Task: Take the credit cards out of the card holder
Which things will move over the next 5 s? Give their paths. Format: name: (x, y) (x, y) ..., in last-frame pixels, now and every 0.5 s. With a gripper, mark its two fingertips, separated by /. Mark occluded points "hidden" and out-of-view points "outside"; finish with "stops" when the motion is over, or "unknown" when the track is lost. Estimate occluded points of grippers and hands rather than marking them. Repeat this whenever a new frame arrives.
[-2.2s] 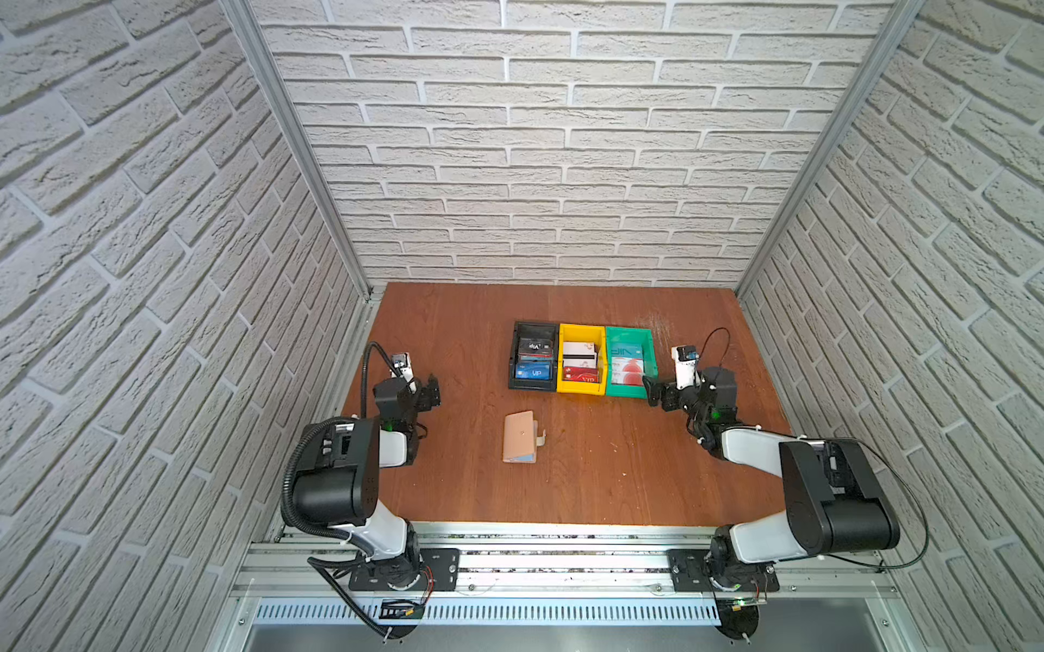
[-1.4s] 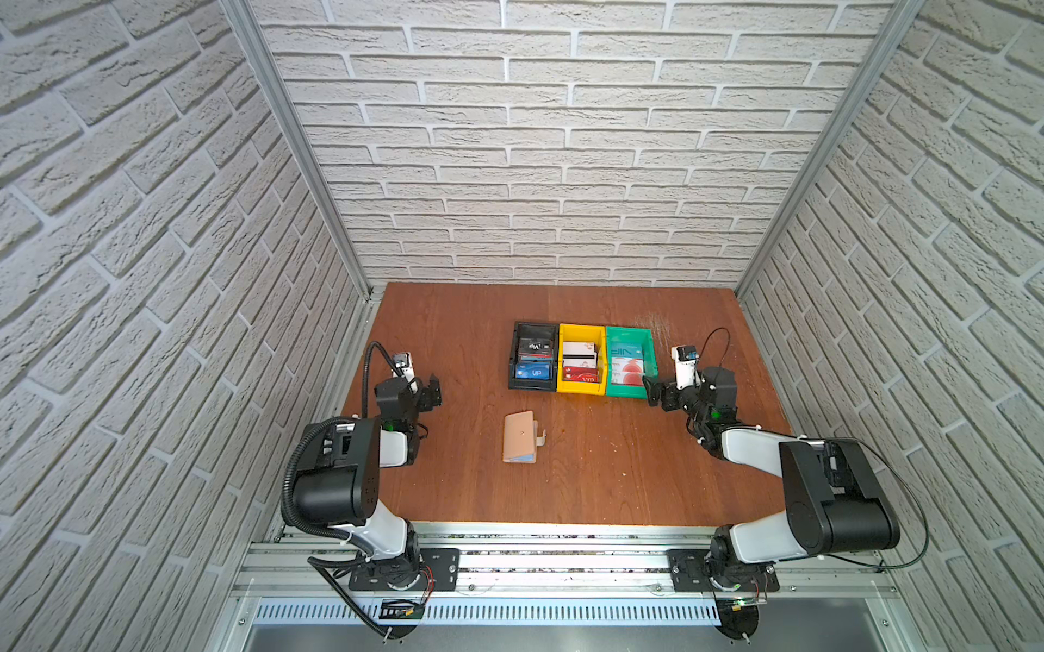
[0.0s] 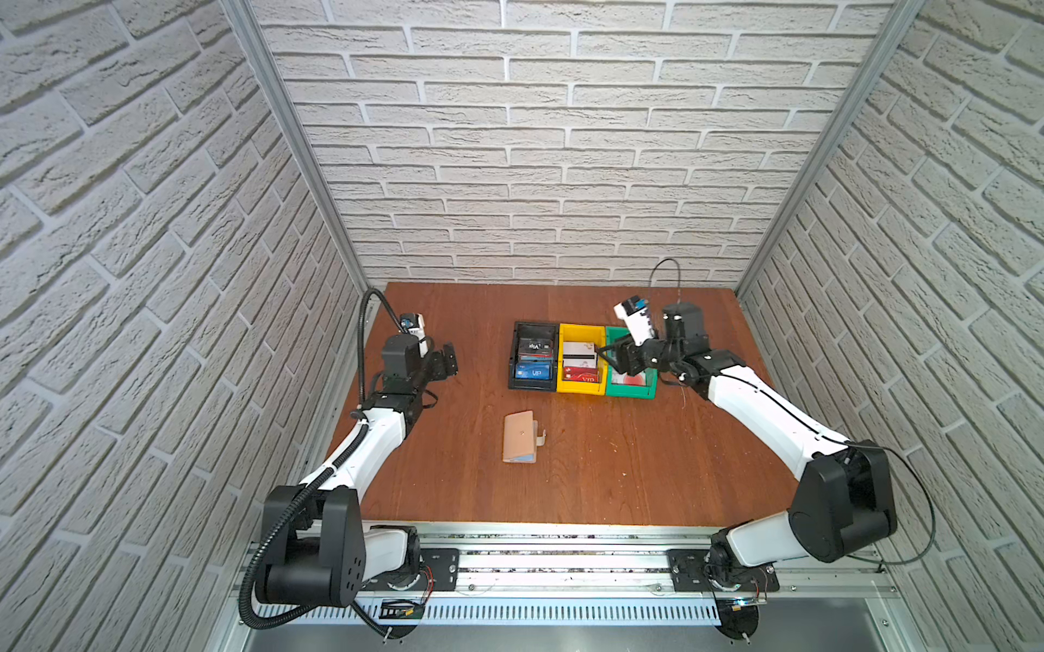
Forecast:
left gripper: (457, 368)/(450, 346) (470, 391)/(463, 374) (483, 414)/(476, 402) (495, 429)/(488, 421) (500, 428)/(493, 420) (502, 429)/(495, 421) (503, 431)/(497, 423) (504, 432)/(498, 424) (499, 426)/(492, 415) (479, 421)/(471, 407) (473, 421)/(465, 409)
right gripper: (617, 372)/(599, 350) (591, 394)/(577, 378) (565, 417)/(554, 405) (543, 433)/(535, 425) (538, 432)/(528, 426) (541, 435)/(532, 429) (543, 435)/(535, 429) (546, 438)/(537, 431) (536, 436)/(528, 430) (510, 432)/(502, 428) (495, 435)/(488, 431)

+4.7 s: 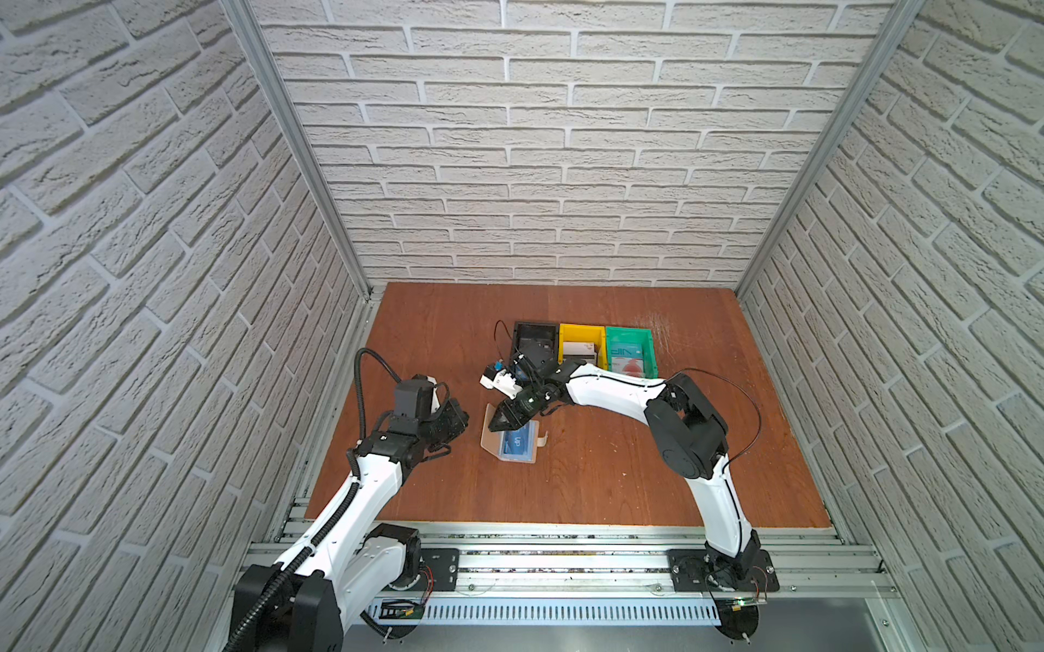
left gripper: (468, 421)/(460, 406) (477, 422)/(469, 411) (485, 431)/(478, 422) (486, 440)/(480, 431) (486, 442)/(480, 432) (486, 441)/(480, 432) (486, 440)/(476, 430) (491, 435)/(483, 427) stops
right gripper: (498, 430)/(489, 427) (494, 438)/(487, 434) (501, 436)/(494, 431) (525, 427)/(518, 422) (527, 429)/(520, 425) stops

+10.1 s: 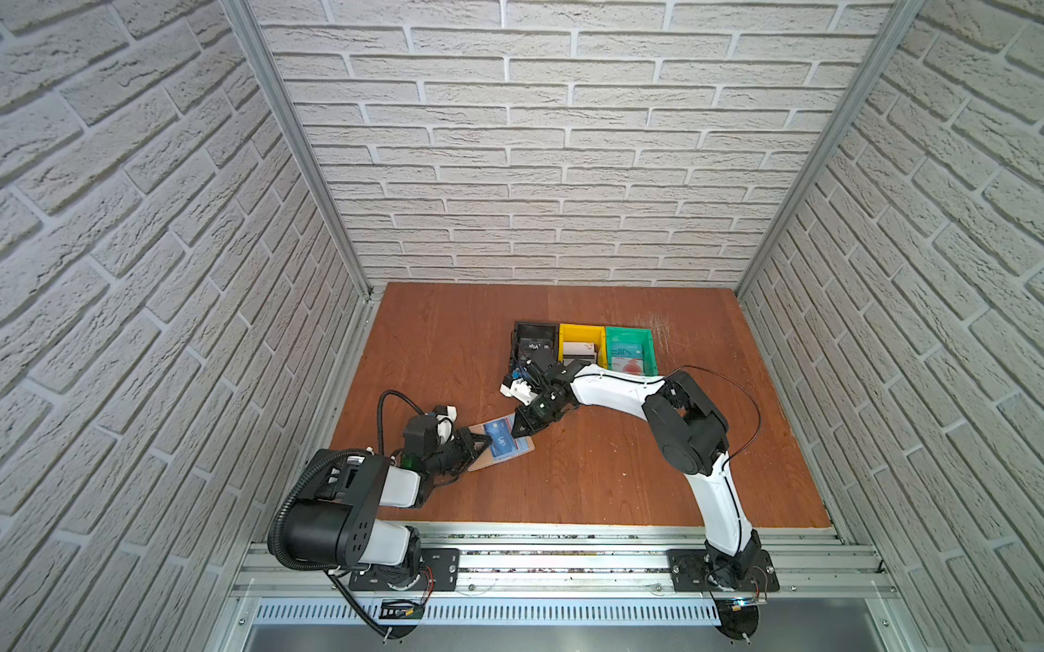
left gripper: (491, 440)/(488, 437) (490, 442)/(487, 439) (489, 444)/(485, 441) (486, 445)/(483, 442) (476, 458)/(470, 443) (481, 448)/(476, 442) (477, 454)/(471, 442) (483, 449)/(477, 438) (491, 441)/(485, 433) stops

